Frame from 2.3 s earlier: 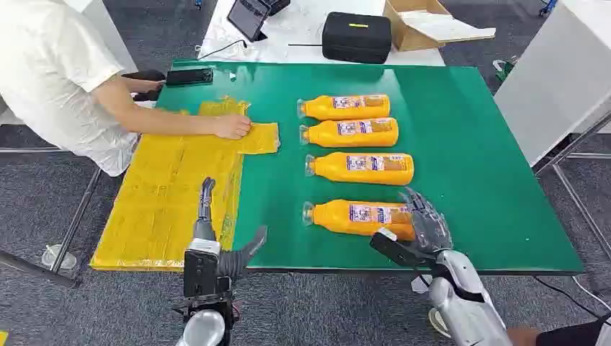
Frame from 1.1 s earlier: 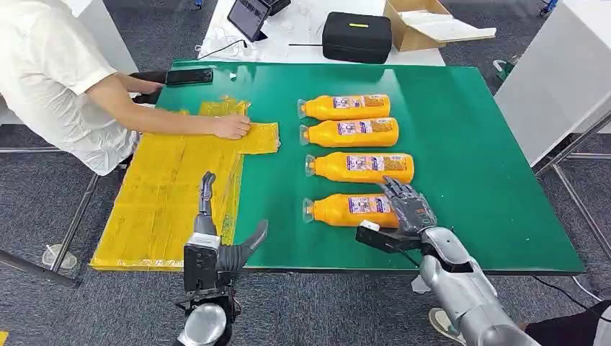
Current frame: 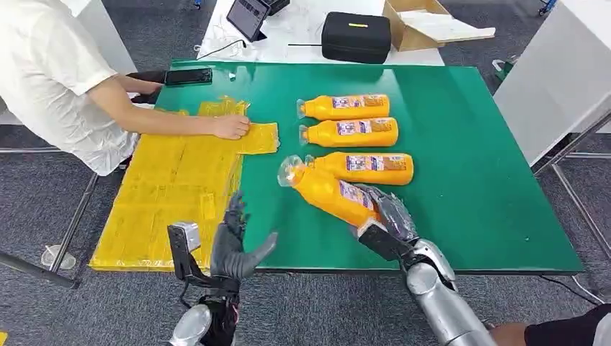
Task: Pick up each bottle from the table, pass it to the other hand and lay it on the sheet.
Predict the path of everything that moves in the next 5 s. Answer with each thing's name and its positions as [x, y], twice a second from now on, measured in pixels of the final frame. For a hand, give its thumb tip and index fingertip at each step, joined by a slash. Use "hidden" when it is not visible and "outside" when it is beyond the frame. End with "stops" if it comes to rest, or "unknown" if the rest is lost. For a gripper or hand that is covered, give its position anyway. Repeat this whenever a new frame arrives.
orange detergent bottle: [333, 195] [282, 197] [250, 206] [239, 210] [194, 196] [163, 192] [163, 200] [170, 203] [175, 204] [181, 205] [181, 205]
orange detergent bottle: [362, 168] [362, 168] [362, 168] [362, 168] [362, 168] [362, 168] [362, 168] [364, 169] [364, 184] [362, 206] [362, 206]
white container: hidden hidden hidden hidden [601, 191] [569, 182] [576, 179] hidden hidden hidden hidden
left robot hand: [275, 234]/[238, 193] [285, 236]/[249, 198] [278, 225]/[245, 189] [269, 218]/[237, 185] [229, 201]/[186, 184] [190, 200]/[160, 177] [182, 208]/[171, 175] [191, 208]/[182, 174] [207, 220]/[199, 177] [225, 242]/[223, 186] [232, 235]/[202, 178]
right robot hand: [355, 229]/[357, 186] [306, 234]/[309, 186] [275, 246]/[278, 197] [263, 255]/[258, 196] [295, 242]/[313, 184] [356, 231]/[396, 174] [393, 229]/[437, 174] [394, 231]/[434, 176] [388, 233]/[420, 181] [382, 236]/[403, 188] [398, 245]/[411, 198]
human hand (white-shirted person's working hand) on the left: [243, 117]/[250, 124] [243, 116]/[251, 124] [243, 116]/[251, 123] [243, 116]/[251, 123] [243, 115]/[252, 122] [246, 115]/[254, 122] [258, 115]/[267, 124] [295, 141]/[302, 153] [314, 168]/[318, 182] [311, 185]/[314, 201] [229, 183]/[227, 213]
human hand (second person) on the right: outside outside outside outside [590, 139]/[575, 146] [550, 134]/[534, 143] [551, 131]/[534, 140] outside outside outside outside

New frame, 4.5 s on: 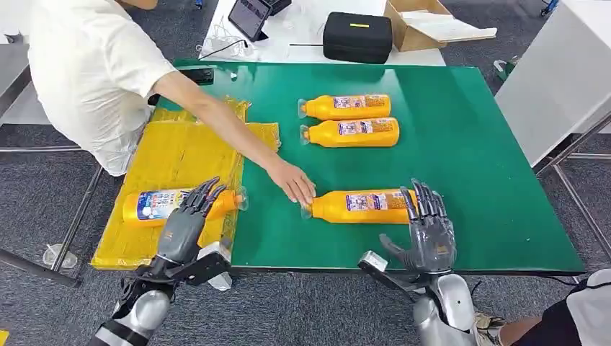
orange detergent bottle: [181, 205] [181, 205] [178, 172] [178, 160] [179, 160] [179, 160] [183, 149] [194, 123] [201, 106] stops
orange detergent bottle: [362, 206] [362, 206] [362, 206] [362, 206] [360, 205] [358, 201] [357, 194] [353, 192] [328, 196] [279, 197] [250, 202]
left robot hand: [225, 242]/[223, 186] [232, 235]/[202, 178] [251, 243]/[219, 181] [261, 245]/[230, 182] [272, 245]/[243, 181] [280, 244]/[251, 178] [284, 242]/[256, 176] [286, 244]/[256, 177] [290, 248]/[260, 189] [293, 248]/[267, 207] [273, 224]/[244, 179]
right robot hand: [382, 236]/[403, 188] [398, 245]/[411, 198] [393, 237]/[399, 190] [386, 230]/[392, 184] [380, 226]/[391, 179] [377, 219]/[389, 178] [376, 211]/[387, 178] [375, 211]/[385, 181] [355, 222]/[361, 185] [308, 229]/[313, 184] [279, 238]/[283, 193]
human hand (white-shirted person's working hand) on the left: [311, 185]/[314, 201] [229, 183]/[227, 213] [203, 159]/[204, 182] [211, 111]/[218, 123] [212, 102]/[220, 112] [212, 103]/[220, 114] [211, 111]/[214, 123] [214, 110]/[211, 124] [241, 99]/[241, 111] [291, 118]/[300, 128] [316, 120]/[326, 127]

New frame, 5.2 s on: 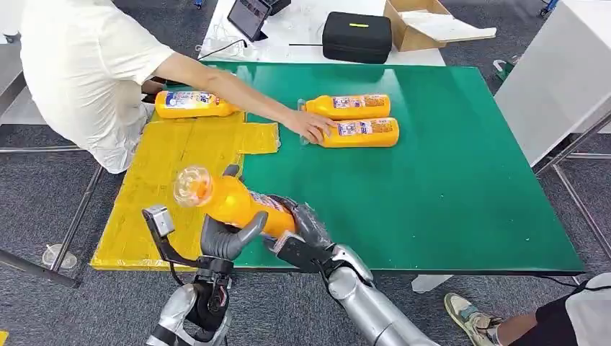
orange detergent bottle: [239, 204] [230, 194] [207, 196] [189, 202] [170, 208] [175, 208] [184, 209] [185, 209] [185, 208] [186, 182] [196, 134]
orange detergent bottle: [351, 133] [351, 133] [351, 145] [351, 176] [351, 207] [351, 213] [351, 213] [351, 213] [351, 213] [357, 208] [360, 209]
left robot hand: [264, 214]/[235, 167] [253, 204]/[213, 177] [233, 204]/[192, 179] [214, 211]/[189, 182] [195, 218]/[186, 186] [199, 221]/[203, 180] [208, 230]/[216, 181] [213, 231]/[221, 180] [238, 237]/[235, 180] [252, 237]/[237, 178] [261, 240]/[234, 176]
right robot hand: [267, 241]/[271, 197] [273, 254]/[282, 194] [304, 253]/[330, 196] [342, 243]/[375, 187] [379, 232]/[421, 179] [363, 221]/[416, 174] [358, 223]/[404, 171] [346, 223]/[393, 170] [337, 243]/[365, 192] [351, 236]/[369, 190] [363, 232]/[375, 182]
human hand (white-shirted person's working hand) on the left: [326, 120]/[337, 127] [325, 120]/[337, 127] [325, 116]/[335, 122] [322, 106]/[331, 110] [320, 97]/[327, 98] [290, 83]/[295, 88] [281, 83]/[285, 90] [278, 82]/[281, 89] [201, 159]/[196, 179] [182, 167]/[184, 179] [194, 119]/[191, 130]

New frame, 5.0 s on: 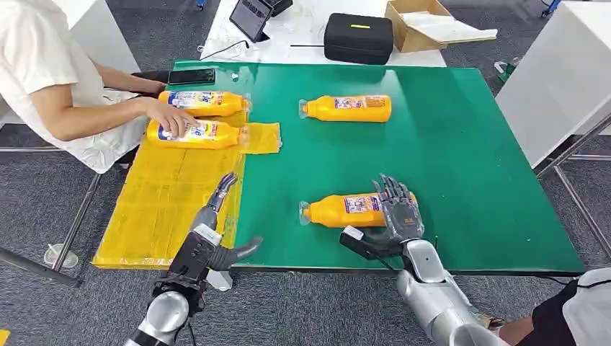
orange detergent bottle: [360, 209] [356, 204] [361, 197] [343, 204] [320, 214] [299, 210] [280, 205] [274, 200] [272, 199] [270, 197] [266, 195]
left robot hand: [261, 240]/[234, 176] [261, 233]/[231, 171] [265, 230]/[233, 168] [277, 240]/[247, 183] [291, 252]/[264, 202] [294, 240]/[261, 202] [296, 228]/[257, 201] [291, 218]/[253, 197] [288, 215]/[251, 193] [285, 209]/[248, 190] [279, 203]/[242, 186]
right robot hand: [363, 232]/[375, 182] [361, 220]/[374, 176] [369, 209]/[381, 183] [353, 224]/[363, 195] [332, 246]/[340, 207] [312, 248]/[322, 211] [294, 249]/[307, 212] [288, 244]/[300, 205] [285, 240]/[296, 199] [284, 238]/[293, 192] [284, 240]/[291, 189]
human hand (white-shirted person's working hand) on the left: [194, 119]/[191, 130] [198, 114]/[193, 127] [206, 105]/[204, 121] [261, 99]/[259, 113] [327, 94]/[326, 105] [328, 96]/[326, 109] stops

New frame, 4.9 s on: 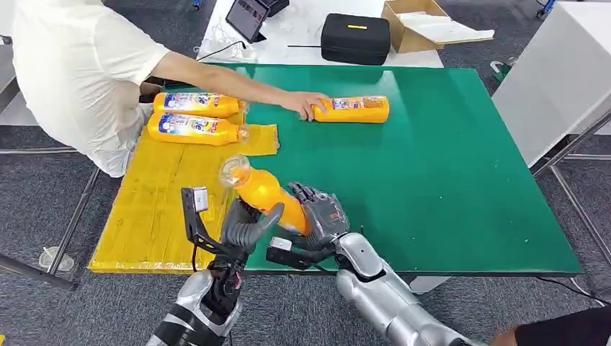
orange detergent bottle: [268, 196] [255, 191] [190, 183] [180, 178] [191, 185] [203, 195] [206, 199] [203, 200] [199, 179] [194, 152] [193, 145]
orange detergent bottle: [345, 109] [345, 109] [345, 109] [347, 123] [351, 157] [355, 194] [356, 208] stops
left robot hand: [282, 205]/[245, 187] [267, 196]/[230, 181] [211, 187]/[166, 178] [201, 190]/[179, 159] [211, 197]/[200, 162] [223, 205]/[217, 171] [242, 213]/[234, 171] [267, 222]/[251, 164] [284, 234]/[265, 169] [300, 246]/[278, 178] [307, 246]/[285, 178]
right robot hand: [284, 236]/[290, 185] [285, 256]/[295, 201] [316, 268]/[330, 208] [376, 243]/[414, 179] [384, 236]/[426, 172] [378, 236]/[418, 173] [373, 238]/[409, 177] [368, 242]/[399, 185] [369, 239]/[392, 186] [370, 235]/[386, 186] [372, 227]/[378, 180]
human hand (white-shirted person's working hand) on the left: [329, 98]/[326, 112] [330, 98]/[326, 111] [328, 98]/[328, 112] [326, 112]/[326, 127] [329, 145]/[325, 160] [333, 182]/[325, 197] [294, 194]/[286, 208] [228, 189]/[221, 204] [213, 166]/[208, 183] [211, 139]/[207, 158] [239, 97]/[245, 106]

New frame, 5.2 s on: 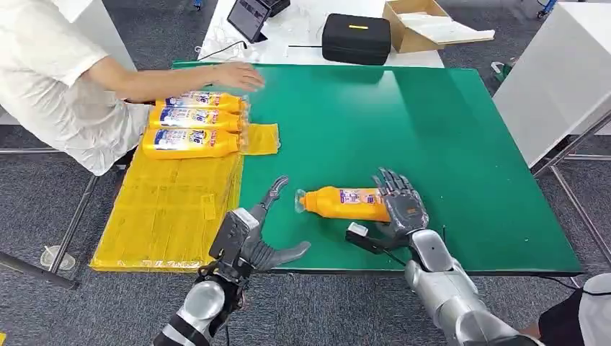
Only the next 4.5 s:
orange detergent bottle: [354, 204] [355, 203] [358, 199] [357, 197] [345, 190] [327, 187] [293, 197] [261, 205] [238, 204] [222, 196]
left robot hand: [309, 245]/[286, 178] [313, 246]/[293, 178] [311, 245]/[291, 178] [307, 243]/[286, 180] [290, 236]/[263, 193] [286, 236]/[259, 198] [289, 232]/[259, 196] [290, 227]/[258, 190] [280, 217]/[256, 176] [264, 205]/[239, 177]
right robot hand: [372, 224]/[375, 177] [373, 223]/[380, 185] [376, 223]/[383, 185] [374, 223]/[383, 186] [361, 226]/[373, 189] [343, 225]/[358, 186] [318, 233]/[326, 191] [292, 241]/[296, 196] [272, 247]/[274, 196] [258, 246]/[250, 187]
human hand (white-shirted person's working hand) on the left: [254, 78]/[264, 83] [290, 94]/[302, 103] stops

